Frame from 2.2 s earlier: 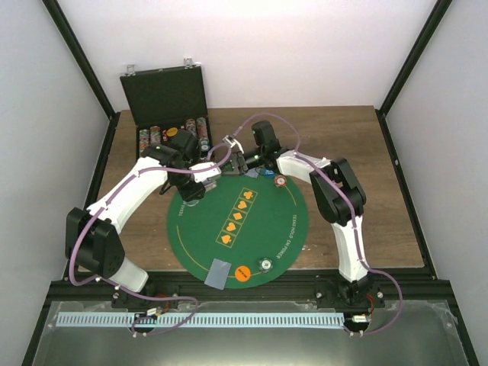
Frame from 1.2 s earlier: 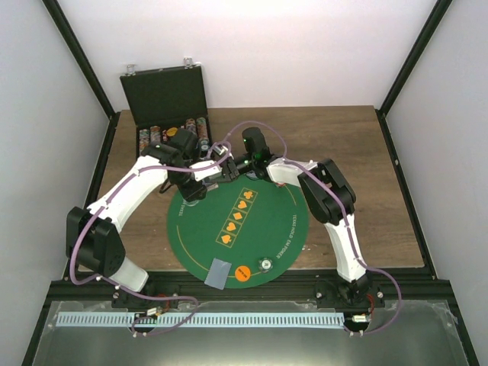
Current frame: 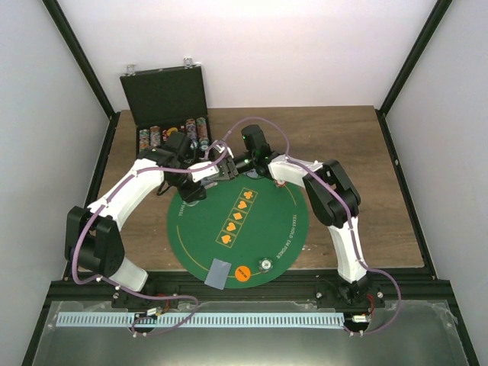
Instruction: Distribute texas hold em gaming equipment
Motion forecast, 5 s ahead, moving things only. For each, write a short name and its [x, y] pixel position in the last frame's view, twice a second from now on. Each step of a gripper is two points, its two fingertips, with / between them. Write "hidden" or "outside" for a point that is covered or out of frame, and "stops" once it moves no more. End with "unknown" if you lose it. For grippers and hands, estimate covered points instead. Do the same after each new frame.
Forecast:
deck of playing cards: [208, 180] [207, 179] [207, 179] [207, 179] [204, 177] [200, 175] [200, 174] [200, 174] [200, 174] [200, 174] [203, 176]
blue-backed playing card: [209, 178] [210, 177] [211, 176] [213, 175] [222, 178] [234, 188] [219, 259] [221, 274] stops
robot's left gripper: [199, 185]/[205, 197] [198, 184]/[204, 196] [198, 184]/[204, 196] [197, 184]/[203, 196] [196, 184]/[202, 195] [191, 181]/[198, 192] [190, 180]/[197, 191] [189, 180]/[196, 191] [189, 180]/[196, 191] [189, 180]/[196, 191] [195, 183]/[201, 194]
robot's right gripper: [204, 179]/[205, 180] [211, 175]/[212, 175] [212, 174]/[213, 174] [217, 172]/[218, 172] [231, 158]/[231, 158] [239, 181]/[239, 181] [218, 260]/[218, 260] [221, 265]/[221, 265] [221, 268]/[220, 258] [222, 239]/[217, 212] [245, 165]/[253, 163]

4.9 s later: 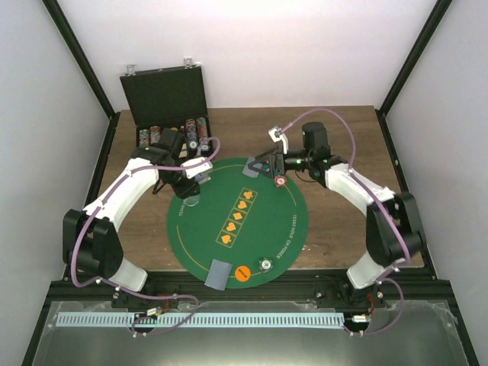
deck of playing cards: [201, 175] [210, 179] [211, 179] [211, 177] [211, 176] [210, 175] [209, 176] [208, 175] [206, 174] stops
blue-backed playing card: [201, 174] [210, 177] [211, 177] [211, 175] [211, 174] [211, 173] [211, 173] [213, 171] [234, 157] [246, 160] [252, 167]
robot's left gripper: [192, 182]/[198, 193] [202, 185]/[207, 196] [203, 185]/[208, 196] [204, 182]/[209, 194] [204, 182]/[209, 193] [202, 181]/[207, 193] [201, 181]/[206, 192] [200, 181]/[205, 192] [197, 180]/[203, 191] stops
robot's right gripper: [248, 167]/[254, 160] [221, 169]/[225, 170] [215, 173]/[216, 174] [213, 173]/[213, 173] [212, 175]/[211, 174] [208, 174]/[209, 174] [214, 172]/[216, 172] [217, 168]/[218, 168] [238, 154]/[238, 154] [252, 151]/[252, 151] [251, 163]/[251, 163]

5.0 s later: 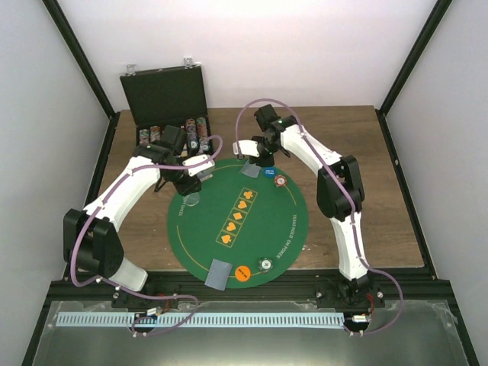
queen playing card: [203, 170] [202, 172] [201, 172] [201, 172] [202, 171] [204, 166] [204, 166] [204, 166] [204, 166] [209, 164] [218, 160]
robot's right gripper: [251, 162]/[251, 162] [249, 158]/[249, 158] [250, 157]/[250, 157] [252, 163]/[251, 153] [237, 126]/[253, 103] [220, 154]/[225, 152] [210, 163]/[211, 162] [204, 161]/[205, 163] [199, 162]/[200, 164] [205, 160]/[207, 161] [213, 157]/[213, 157]

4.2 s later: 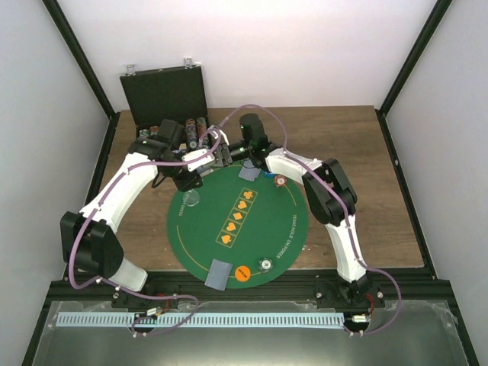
deck of playing cards: [204, 168] [203, 167] [201, 167] [198, 165] [191, 162] [191, 162] [191, 162] [191, 162] [193, 165] [197, 169] [203, 173]
queen playing card: [204, 165] [213, 162] [222, 159] [227, 165] [214, 212] [214, 237] [220, 243] stops
robot's left gripper: [195, 175]/[201, 185] [195, 173]/[201, 183] [195, 174]/[201, 184] [188, 173]/[195, 183] [181, 171]/[188, 180] [180, 170]/[188, 179] [180, 170]/[187, 179] [180, 170]/[187, 179] [180, 170]/[187, 179] [181, 171]/[188, 181] [195, 180]/[200, 191]
robot's right gripper: [198, 163]/[200, 164] [212, 156]/[214, 157] [220, 155]/[221, 155] [237, 151]/[237, 151] [206, 198]/[206, 198] [216, 245]/[216, 245] [223, 255]/[223, 255] [224, 252]/[224, 252] [227, 256]/[224, 249] [229, 183]/[238, 157] [228, 157]/[232, 159]

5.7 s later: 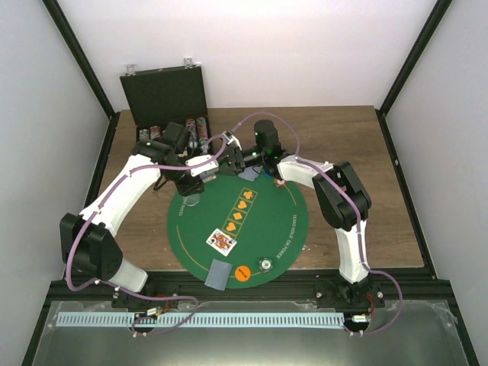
deck of playing cards: [207, 174] [207, 173] [206, 171] [204, 170] [198, 167] [193, 165] stops
red ace playing card: [207, 172] [207, 171] [208, 169] [214, 165] [227, 158] [223, 195] [225, 222] [231, 229] stops
robot's left gripper: [197, 180]/[202, 191] [197, 180]/[202, 190] [196, 178]/[201, 187] [199, 175]/[204, 185] [189, 175]/[195, 184] [180, 175]/[187, 184] stops
robot's right gripper: [209, 168]/[211, 172] [199, 170]/[201, 174] [209, 167]/[210, 168] [215, 164]/[215, 164] [231, 153]/[231, 153] [217, 201]/[217, 201] [228, 227]/[228, 227] [230, 229]/[230, 229] [232, 231]/[232, 229] [236, 241]/[232, 229] [234, 184]/[244, 161]

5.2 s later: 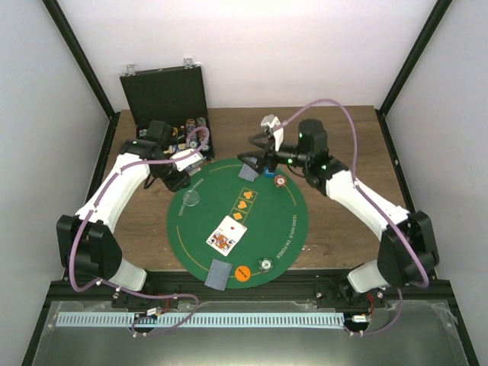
deck of playing cards: [192, 166] [210, 172] [210, 173] [210, 173] [210, 172] [209, 172] [209, 172] [208, 172] [206, 171] [204, 171] [197, 165]
blue-backed playing card: [192, 165] [210, 170] [210, 171] [210, 171] [210, 170] [210, 169] [211, 168] [212, 168] [213, 166] [218, 162] [233, 150]
robot's left gripper: [182, 176]/[189, 185] [200, 180]/[204, 190] [200, 181]/[205, 191] [201, 180]/[206, 190] [201, 179]/[206, 189] [199, 178]/[203, 187] [198, 178]/[203, 188] [197, 178]/[202, 188] [197, 179]/[201, 188] [194, 178]/[199, 188] [184, 175]/[191, 184]
robot's right gripper: [239, 156]/[250, 140] [231, 161]/[234, 165] [218, 161]/[218, 166] [214, 164]/[213, 168] [206, 168]/[205, 172] [211, 167]/[212, 168] [214, 167]/[215, 168] [217, 166]/[218, 167] [218, 165]/[219, 166] [226, 159]/[226, 159] [242, 152]/[242, 152]

